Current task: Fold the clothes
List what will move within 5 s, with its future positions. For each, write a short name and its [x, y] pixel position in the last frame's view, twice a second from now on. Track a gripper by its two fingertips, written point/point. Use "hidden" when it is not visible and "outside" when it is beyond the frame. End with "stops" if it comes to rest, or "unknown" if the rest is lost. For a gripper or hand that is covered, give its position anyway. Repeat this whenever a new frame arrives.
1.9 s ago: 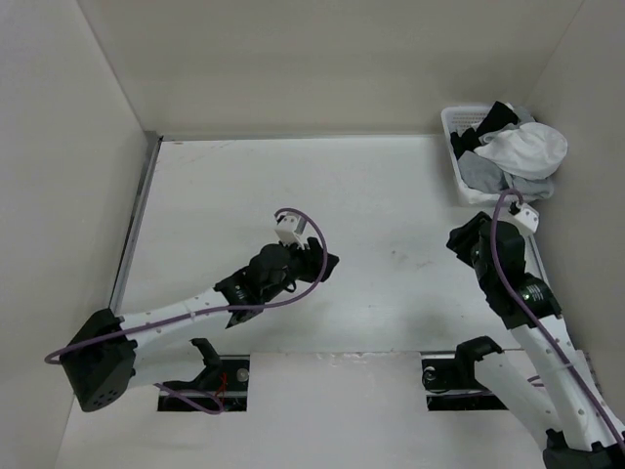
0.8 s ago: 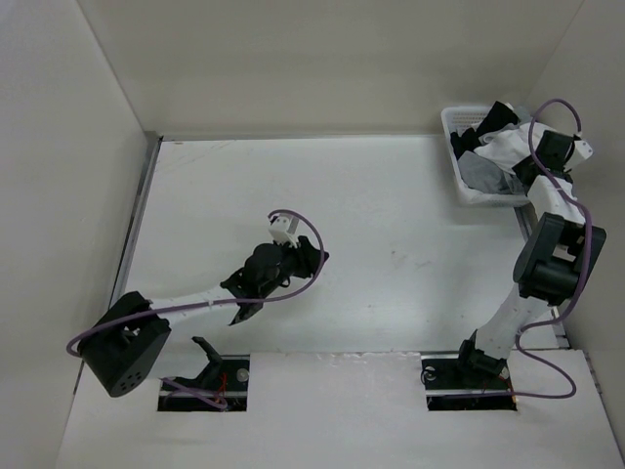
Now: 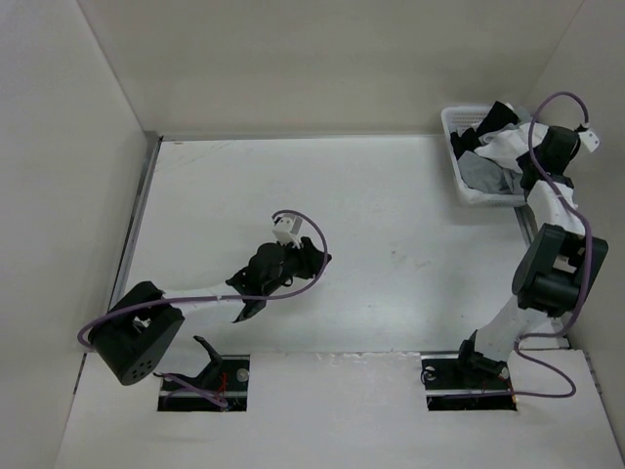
white tank top: [520, 149] [398, 203] [322, 282] [321, 282] [321, 282] [321, 282] [321, 282] [321, 282] [321, 282] [321, 282] [312, 279]
robot's left gripper: [320, 253]/[330, 255] [295, 233]/[304, 233] [269, 238]/[278, 236] [286, 280]/[292, 280] [295, 307]/[304, 309] [295, 304]/[305, 306] [300, 305]/[306, 308] [306, 309]/[310, 311] [303, 295]/[306, 295] [299, 282]/[302, 283] [266, 197]/[269, 197]
robot's right gripper: [530, 157]/[530, 157] [448, 107]/[448, 107] [382, 221]/[387, 224] [338, 304]/[343, 304] [329, 305]/[335, 305] [330, 308]/[336, 308] [327, 305]/[336, 305] [332, 301]/[340, 302] [338, 305]/[342, 305] [334, 297]/[334, 297] [342, 256]/[342, 256]

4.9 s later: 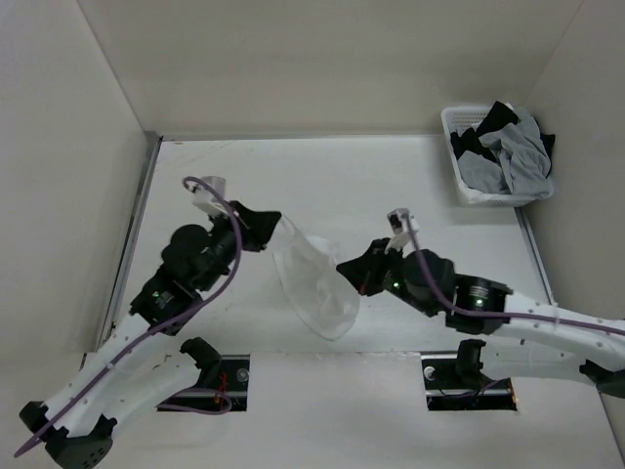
white tank top: [314, 279] [300, 275] [308, 286] [313, 236] [315, 215] [315, 215] [315, 215] [314, 216] [317, 220] [318, 229] [315, 239]
robot's left gripper: [277, 212]/[280, 212] [180, 155]/[182, 155] [258, 168]/[261, 167] [255, 137]/[264, 132] [258, 236]/[267, 232] [264, 250]/[273, 247] [264, 257]/[271, 255] [265, 236]/[268, 235] [263, 237]/[266, 236] [244, 214]/[246, 213] [244, 234]/[246, 233]
robot's right gripper: [337, 264]/[337, 264] [382, 230]/[382, 230] [354, 206]/[354, 206] [352, 152]/[360, 156] [360, 232]/[361, 233] [365, 243]/[365, 243] [363, 236]/[364, 236] [367, 233]/[373, 236] [362, 227]/[362, 227] [360, 237]/[360, 237] [358, 225]/[358, 225]

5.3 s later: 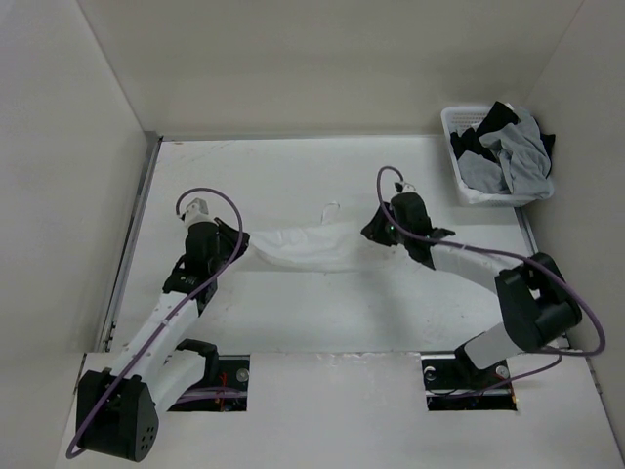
white tank top: [312, 245] [312, 246] [315, 245] [319, 243] [309, 222] [308, 206] [307, 191] [311, 221] [312, 248] [308, 238] [308, 209]
robot's left gripper: [245, 235]/[247, 234] [249, 238]/[251, 236] [251, 238]/[253, 237] [251, 238]/[253, 236] [219, 182]/[221, 181] [218, 173]/[220, 172] [237, 135]/[239, 133] [239, 178]/[241, 176] [247, 267]/[248, 266] [247, 235]/[248, 233] [253, 165]/[257, 160]
robot's right gripper: [362, 232]/[365, 232] [353, 256]/[358, 257] [351, 256]/[355, 258] [356, 254]/[356, 254] [399, 211]/[399, 211] [399, 190]/[399, 190] [373, 129]/[373, 129] [379, 188]/[379, 188] [370, 300]/[370, 300] [367, 244]/[367, 244] [365, 175]/[367, 176]

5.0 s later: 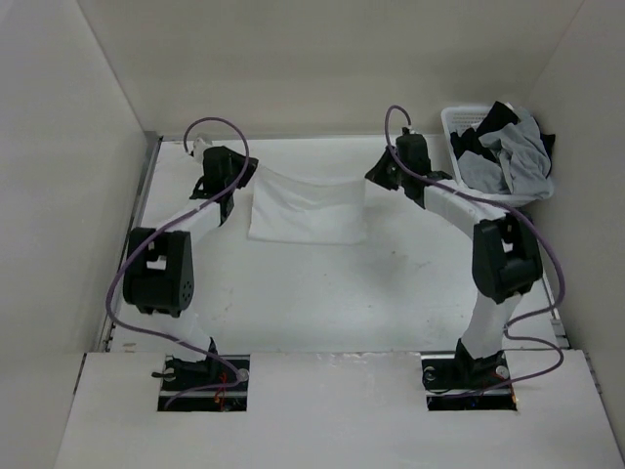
white tank top: [308, 209] [308, 209] [308, 209] [308, 209] [308, 209] [309, 213] [310, 219] [303, 256] [307, 272] [307, 243] [305, 251]
robot's left gripper: [253, 165]/[256, 160] [240, 220]/[245, 213] [245, 243]/[252, 235] [251, 236]/[254, 231] [250, 236]/[253, 232] [249, 238]/[251, 235] [248, 240]/[250, 239] [227, 218]/[229, 216] [244, 229]/[246, 227] [250, 207]/[251, 205] [241, 251]/[242, 248]
robot's right gripper: [367, 176]/[367, 176] [367, 214]/[367, 214] [368, 242]/[373, 244] [365, 243]/[372, 246] [362, 239]/[367, 242] [362, 239]/[364, 240] [365, 237]/[365, 237] [382, 251]/[382, 251] [375, 240]/[375, 240] [368, 214]/[368, 214] [366, 264]/[366, 264]

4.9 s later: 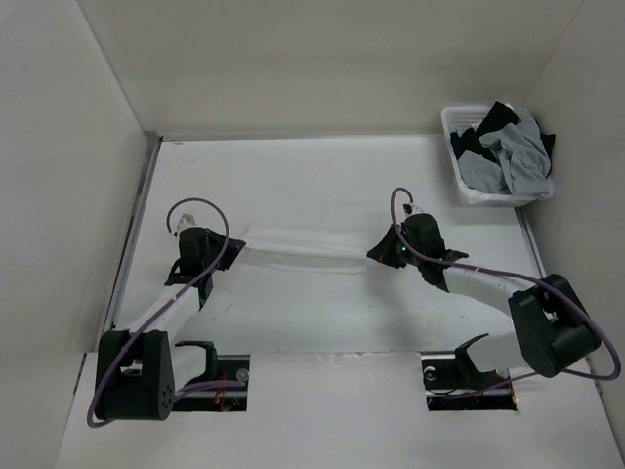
white tank top: [305, 250] [306, 253] [307, 253] [313, 254] [319, 255] [326, 256] [316, 253] [307, 252] stops
robot's left gripper: [241, 244]/[243, 242] [231, 253]/[234, 248] [264, 244]/[268, 240] [253, 254]/[256, 249] [265, 248]/[269, 243] [274, 247]/[278, 243] [284, 252]/[289, 249] [260, 239]/[265, 235] [269, 243]/[274, 239] [286, 251]/[289, 248] [277, 255]/[280, 252]
robot's right gripper: [368, 254]/[368, 254] [367, 266]/[372, 268] [354, 257]/[354, 257] [363, 267]/[363, 267] [360, 259]/[368, 262] [375, 258]/[375, 258] [362, 235]/[362, 235] [302, 233]/[302, 233] [300, 245]/[302, 245] [295, 235]/[295, 235] [288, 224]/[288, 224]

